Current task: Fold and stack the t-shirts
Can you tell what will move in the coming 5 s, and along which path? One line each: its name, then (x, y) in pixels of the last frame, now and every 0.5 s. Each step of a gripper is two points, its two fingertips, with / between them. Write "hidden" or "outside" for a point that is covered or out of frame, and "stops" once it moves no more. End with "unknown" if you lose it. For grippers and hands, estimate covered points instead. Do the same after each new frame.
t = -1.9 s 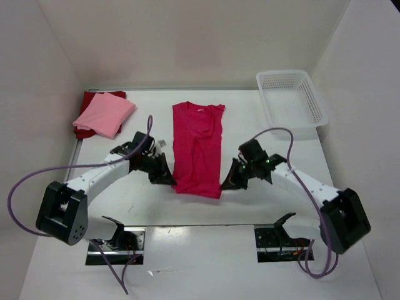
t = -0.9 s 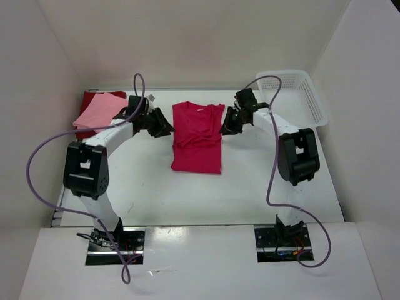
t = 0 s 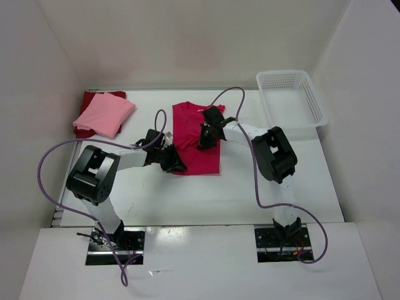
magenta t-shirt: (197, 139) (197, 139) (197, 139) (197, 139) (197, 139) (197, 139) (197, 139) (197, 139) (198, 155) (200, 150) (203, 144)
robot's left gripper: (183, 170)/(186, 169) (181, 168)/(185, 166) (188, 155)/(192, 152) (186, 138)/(187, 138) (158, 120)/(161, 118) (171, 160)/(178, 157) (166, 170)/(174, 166) (171, 169)/(171, 169) (166, 176)/(166, 176) (171, 133)/(171, 133) (177, 125)/(178, 125)
robot's right gripper: (198, 148)/(198, 148) (196, 114)/(196, 114) (204, 154)/(204, 154) (206, 162)/(206, 162) (207, 165)/(207, 165) (212, 169)/(215, 170) (214, 170)/(223, 173) (217, 175)/(217, 175) (220, 189)/(220, 189) (229, 138)/(229, 138) (230, 125)/(230, 126)

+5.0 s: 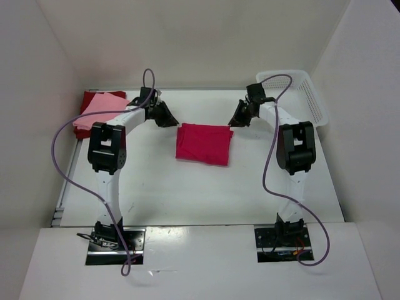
robot's left gripper: (177, 124)/(178, 123) (198, 134)/(200, 132) (183, 162)/(186, 160) (177, 138)/(182, 135) (176, 150)/(179, 149) (180, 148)/(180, 148) (176, 150)/(176, 150) (168, 151)/(172, 148) (170, 129)/(175, 126) (172, 132)/(177, 129) (176, 130)/(177, 129)
robot's right gripper: (229, 124)/(231, 125) (217, 137)/(217, 137) (215, 151)/(215, 151) (216, 145)/(217, 146) (226, 149)/(228, 151) (227, 152)/(230, 154) (228, 154)/(228, 154) (227, 153)/(229, 155) (222, 125)/(225, 126) (220, 128)/(224, 130) (220, 127)/(222, 129)

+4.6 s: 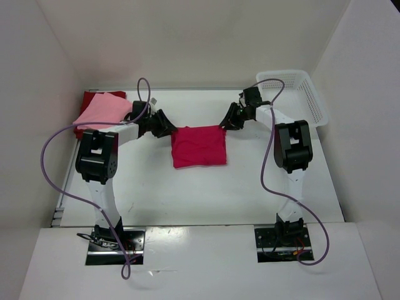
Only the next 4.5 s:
magenta t-shirt: (199, 146) (199, 146) (199, 145) (198, 144) (198, 143) (197, 145) (197, 145) (205, 141) (165, 126) (111, 108)
robot's left gripper: (172, 133)/(177, 129) (177, 129)/(177, 129) (175, 126)/(175, 126) (167, 127)/(173, 122) (185, 132)/(189, 130) (182, 160)/(187, 157) (167, 150)/(180, 142) (187, 140)/(187, 140) (165, 85)/(165, 84) (101, 144)/(104, 127)
robot's right gripper: (220, 126)/(223, 129) (220, 129)/(221, 129) (222, 128)/(222, 128) (222, 127)/(224, 127) (214, 132)/(214, 132) (214, 153)/(214, 153) (214, 139)/(220, 142) (220, 146)/(226, 150) (226, 150)/(232, 154) (223, 151)/(232, 157)

